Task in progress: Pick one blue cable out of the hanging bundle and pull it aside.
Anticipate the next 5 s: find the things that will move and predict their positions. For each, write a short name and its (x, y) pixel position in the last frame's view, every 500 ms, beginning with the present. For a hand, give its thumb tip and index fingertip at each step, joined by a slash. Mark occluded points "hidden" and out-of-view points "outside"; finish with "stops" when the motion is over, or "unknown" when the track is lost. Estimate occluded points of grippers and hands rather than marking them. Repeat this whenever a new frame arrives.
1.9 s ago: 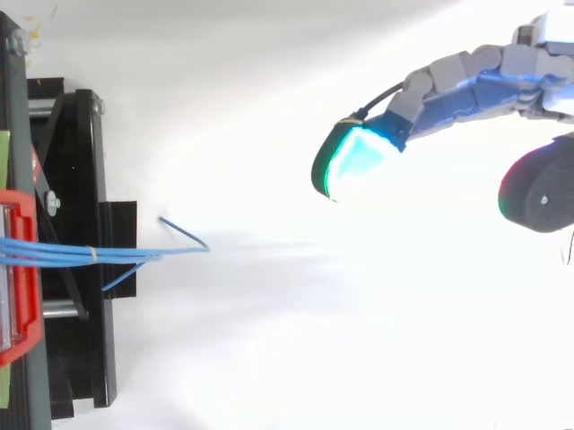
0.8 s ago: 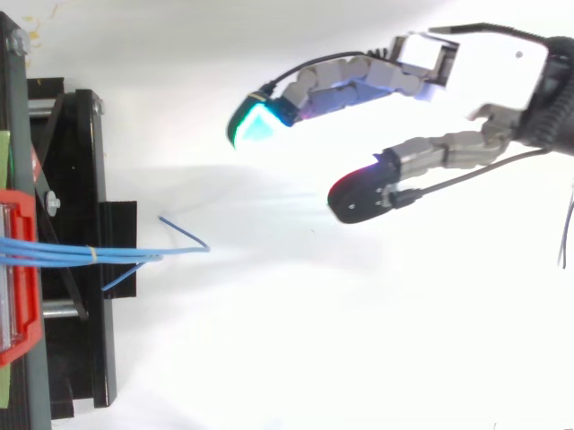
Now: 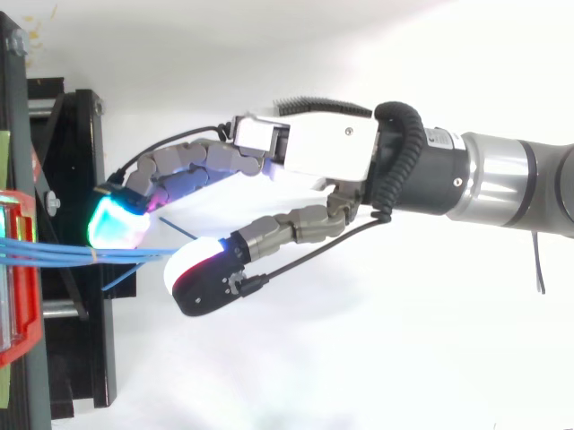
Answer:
single blue cable: (117, 251) (117, 255) (117, 259) (117, 262) (117, 263) (117, 263) (116, 266) stops
tied bundle of blue cables: (86, 260) (91, 263) (92, 268) (93, 272) (93, 274) (93, 275) (93, 280) (92, 285) stops
robot hand with glowing fingertips: (171, 286)/(114, 252) (170, 299)/(131, 277) (162, 303)/(132, 286) (155, 307)/(134, 295) (148, 306)/(135, 299) (141, 302)/(136, 300) (125, 313)/(120, 304) (110, 324)/(103, 308) (119, 344)/(96, 314) (110, 322)/(103, 310) (107, 312)/(113, 307)

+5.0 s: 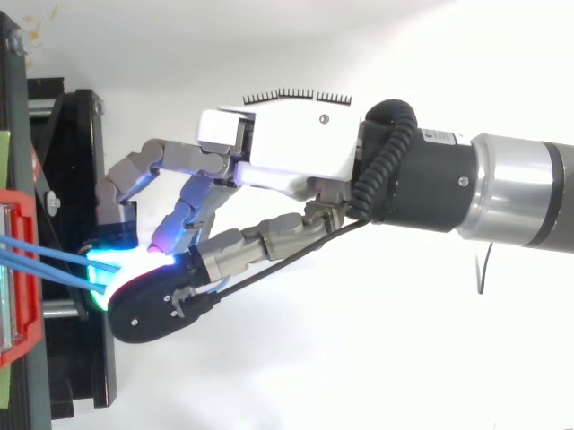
single blue cable: (115, 268) (116, 271) (117, 273) (115, 280) (114, 287) (111, 296) (113, 282) (115, 271) (117, 261) (118, 254) (118, 256)
tied bundle of blue cables: (93, 287) (93, 290) (93, 293) (91, 302) (89, 312) (86, 321) (88, 312) (88, 305) (88, 305) (87, 305) (82, 305)
robot hand with glowing fingertips: (107, 312)/(113, 307) (123, 323)/(119, 313) (140, 335)/(125, 318) (139, 347)/(112, 330) (138, 358)/(99, 341) (142, 374)/(92, 351) (110, 331)/(97, 344) (117, 331)/(101, 331) (120, 317)/(105, 319) (125, 308)/(112, 311) (138, 314)/(127, 321)

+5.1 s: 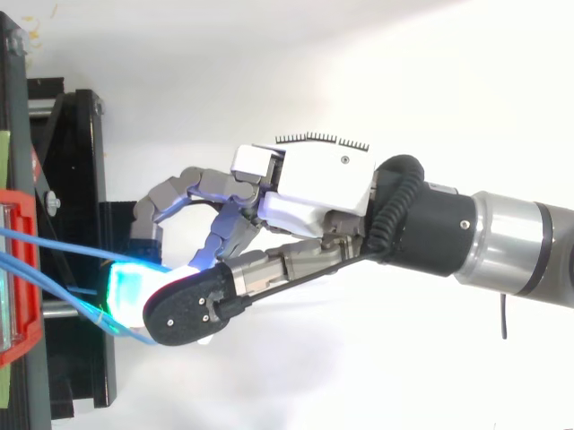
single blue cable: (118, 256) (120, 248) (120, 247) (120, 255) (120, 251) (124, 245) (125, 245) (126, 250) (127, 243) (129, 232) (130, 218)
tied bundle of blue cables: (81, 305) (77, 288) (76, 289) (76, 292) (76, 290) (76, 288) (76, 288) (76, 287) stops
robot hand with glowing fingertips: (141, 315)/(130, 322) (136, 270)/(127, 285) (120, 270)/(111, 284) (126, 298)/(120, 298) (122, 293)/(116, 295) (120, 265)/(130, 292) (131, 272)/(150, 288) (149, 274)/(169, 288) (156, 281)/(170, 288) (161, 290)/(166, 288) (159, 272)/(160, 267)

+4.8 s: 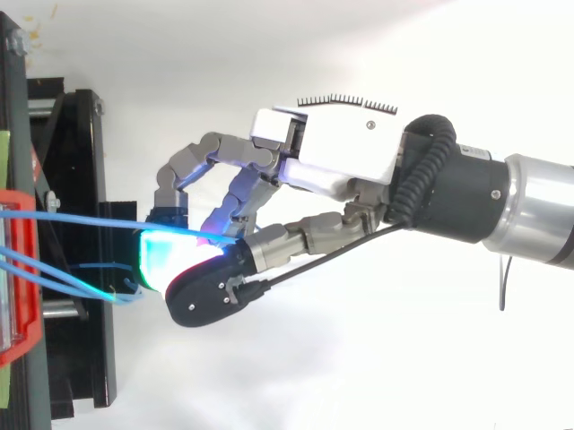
single blue cable: (130, 225) (130, 208) (130, 191) (128, 192) (127, 197) (126, 212) (125, 234) (124, 248) stops
robot hand with glowing fingertips: (163, 295)/(164, 288) (154, 237)/(154, 237) (144, 180)/(143, 186) (142, 202)/(141, 188) (142, 218)/(141, 200) (148, 233)/(149, 223) (159, 257)/(162, 256) (165, 271)/(170, 276) stops

